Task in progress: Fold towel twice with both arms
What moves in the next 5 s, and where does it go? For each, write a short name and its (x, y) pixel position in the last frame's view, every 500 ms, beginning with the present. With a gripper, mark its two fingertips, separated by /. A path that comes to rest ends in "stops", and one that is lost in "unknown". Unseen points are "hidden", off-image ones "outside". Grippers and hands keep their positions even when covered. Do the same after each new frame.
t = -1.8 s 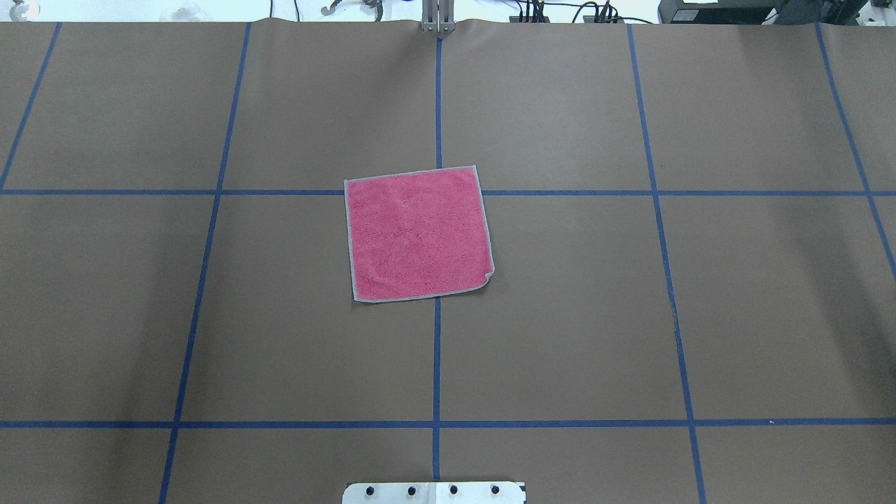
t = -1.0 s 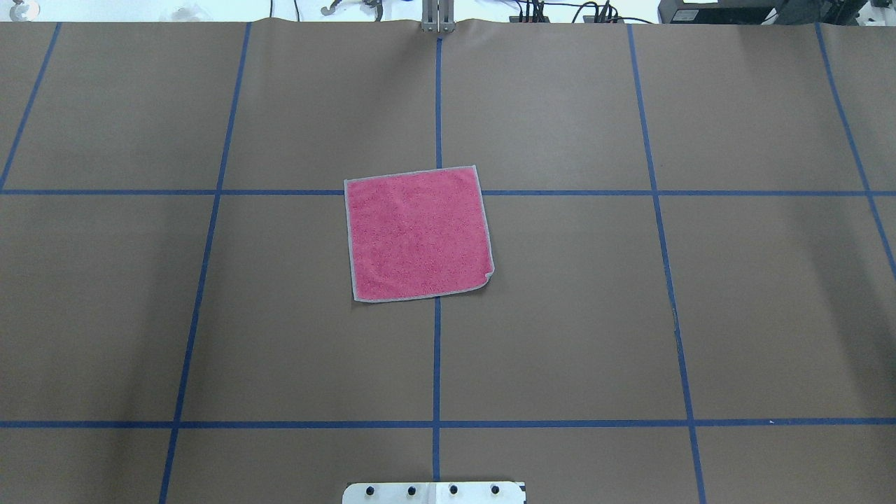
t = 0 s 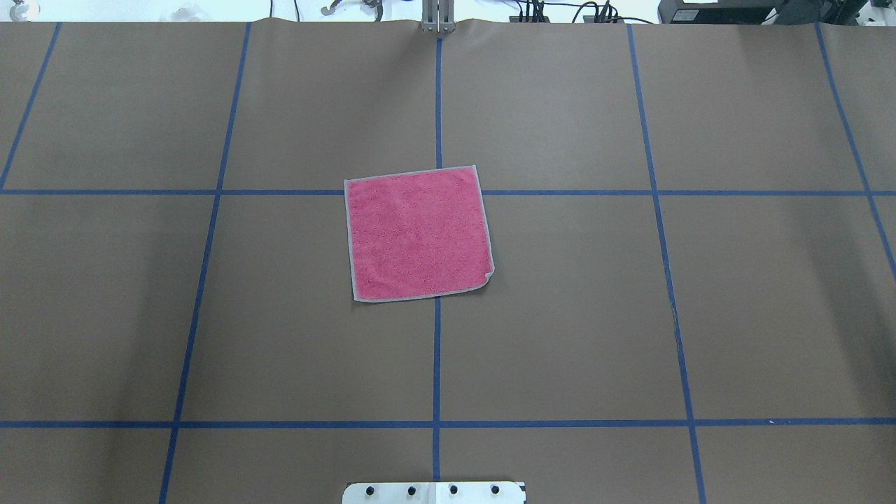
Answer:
robot's right gripper: outside outside (867, 197)/outside (720, 203)/(768, 219) (577, 231)/(623, 252) (506, 256)/(549, 277) (471, 260)/(505, 281) (471, 273)/(496, 289) (475, 271)/(494, 282) stops

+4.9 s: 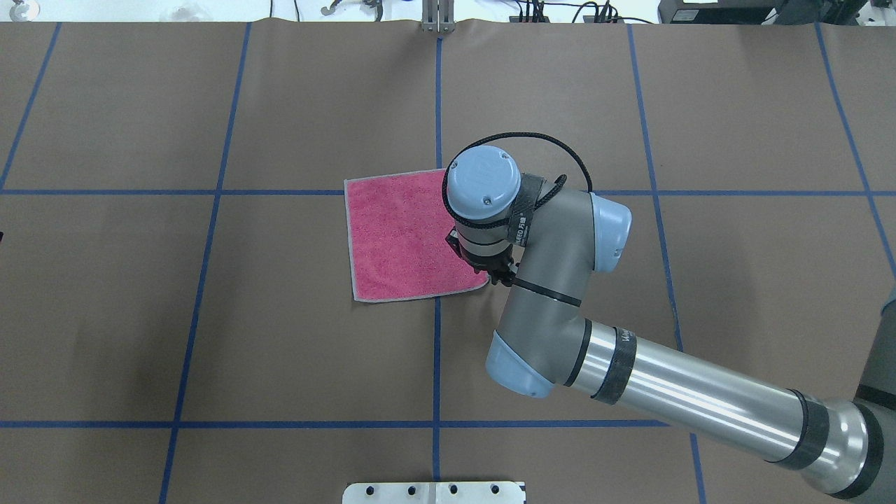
pink and grey towel: (419, 234) (420, 235) (421, 237) (423, 238) (428, 245) (433, 252) (436, 257) stops
robot's left gripper: outside outside outside outside/(3, 238) outside/(49, 216) (98, 228)/(150, 210) (231, 260)/(280, 234) (303, 311)/(350, 282) (337, 336)/(380, 313) (349, 333)/(383, 315) (351, 331)/(380, 315)
robot's right gripper: (481, 270)/(497, 280) (485, 273)/(496, 280) (491, 277)/(494, 278) (498, 279)/(499, 279) (513, 289)/(513, 289) (505, 302)/(506, 303) (507, 308)/(508, 309) stops

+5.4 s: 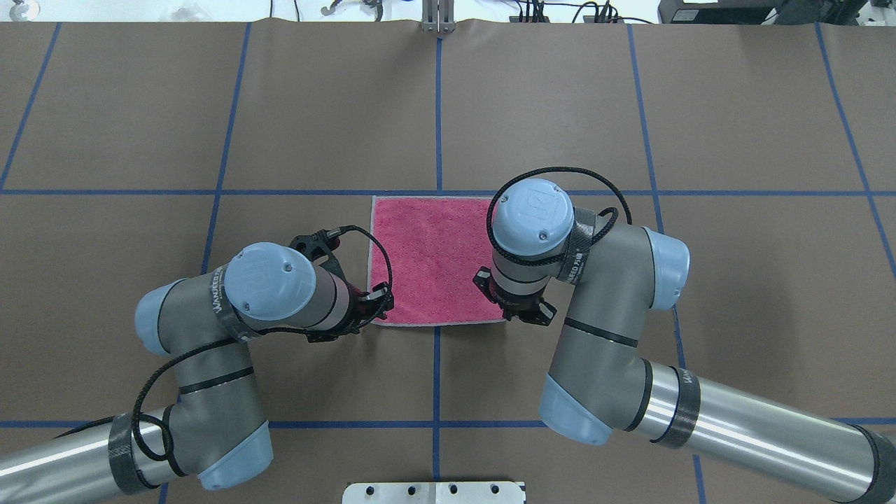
pink and grey towel: (438, 260) (438, 262) (439, 263) (440, 265) (440, 266) (441, 256) (441, 246) (441, 242) stops
robot's left gripper: (357, 328)/(382, 314) (362, 326)/(378, 317) (366, 324)/(375, 319) (376, 320)/(376, 320) (380, 317)/(380, 317) (374, 270)/(374, 270) (376, 242)/(376, 242) (376, 226)/(376, 226) (375, 214)/(375, 214) (374, 211)/(374, 211) (363, 217)/(381, 204)
robot's right gripper: (510, 314)/(510, 315) (511, 315)/(511, 315) (511, 315)/(511, 315) (510, 315)/(510, 315) (511, 317)/(512, 317) (519, 277)/(519, 278) (508, 233)/(509, 233) (503, 219)/(504, 219) (501, 212)/(502, 212) (500, 207)/(502, 208) (493, 191)/(515, 208)

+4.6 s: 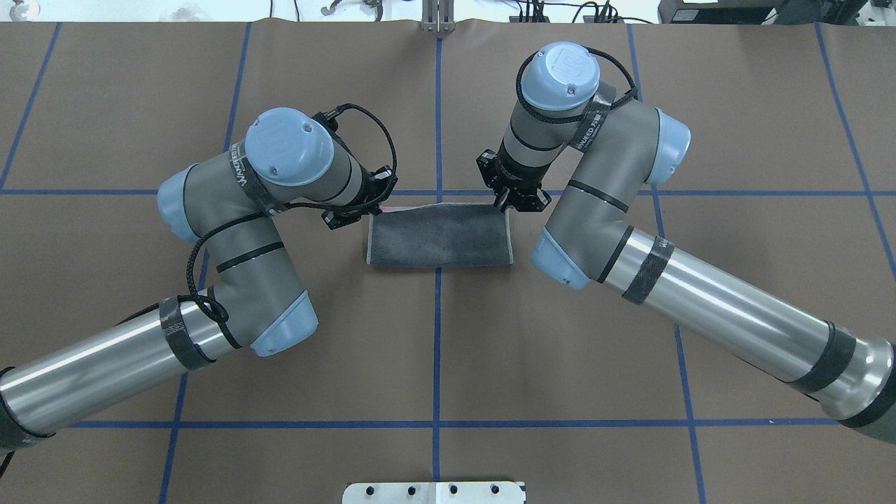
pink and grey towel: (440, 237) (440, 236) (440, 235) (440, 235) (440, 235) (440, 235) (440, 235) (439, 235) (435, 237) (430, 243) (421, 283)
robot's left gripper: (374, 211)/(374, 211) (361, 218)/(382, 202) (344, 222)/(386, 191) (319, 229)/(362, 198) (316, 228)/(359, 197) (316, 228)/(359, 198) (317, 230)/(360, 200) (319, 231)/(362, 200) (320, 229)/(362, 198) (317, 220)/(360, 187) (306, 218)/(350, 184)
robot's right gripper: (500, 205)/(503, 207) (492, 188)/(517, 208) (496, 185)/(535, 217) (502, 211)/(534, 249) (495, 236)/(513, 266) (497, 246)/(510, 269) (498, 251)/(508, 269) (502, 257)/(503, 258) (499, 258)/(500, 259) (476, 288)/(477, 289) (446, 333)/(446, 334)

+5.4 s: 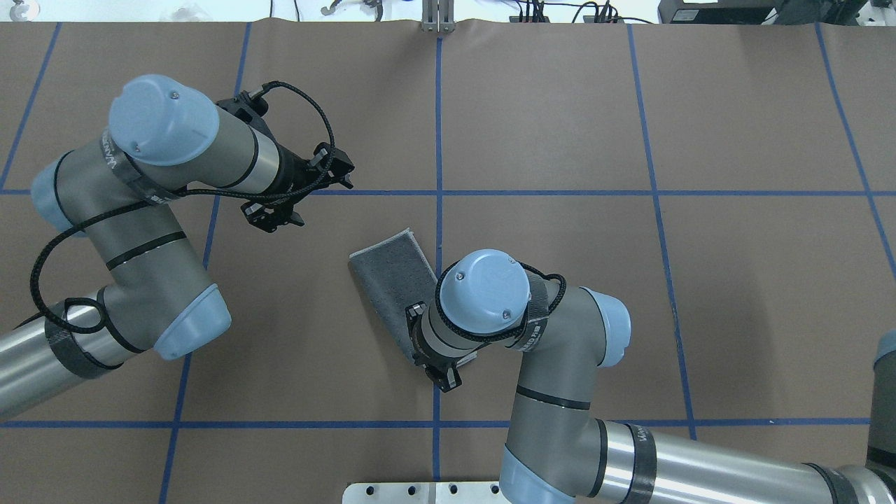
robot's left gripper: (302, 220)/(346, 186) (298, 222)/(342, 188) (298, 230)/(342, 197) (324, 254)/(367, 227) (335, 276)/(374, 256) (333, 270)/(369, 249) (343, 268)/(371, 251) (351, 265)/(374, 251) (347, 265)/(370, 251) stops
robot's right gripper: (422, 357)/(423, 358) (415, 359)/(424, 377) (432, 304)/(459, 349) (482, 222)/(515, 265) (506, 196)/(543, 236) stops

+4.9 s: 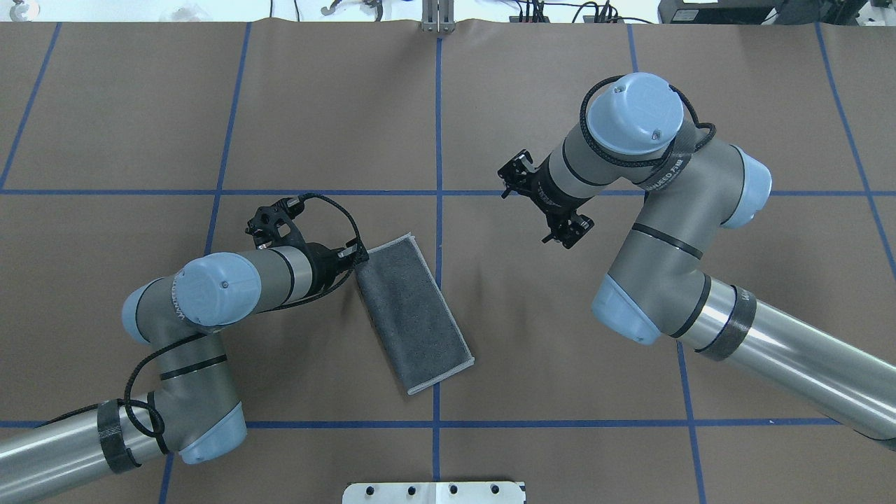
pink and grey towel: (412, 314) (412, 314) (412, 313) (414, 310) (417, 300) (417, 291) (417, 281) stops
robot's left gripper: (351, 263)/(365, 255) (348, 263)/(365, 254) (353, 260)/(359, 256) (360, 253)/(360, 253) (387, 228)/(388, 228) (401, 204)/(413, 197) (345, 225)/(383, 200) (316, 275)/(355, 251) (329, 319)/(367, 294) (347, 339)/(376, 321) (357, 342)/(382, 326)
robot's right gripper: (508, 197)/(545, 237) (507, 196)/(545, 236) (508, 192)/(545, 233) (510, 189)/(547, 230) (515, 188)/(552, 229) (520, 188)/(558, 229) (523, 189)/(560, 230) (527, 190)/(565, 231) (555, 178)/(594, 217) (585, 175)/(626, 211) (588, 176)/(630, 212)

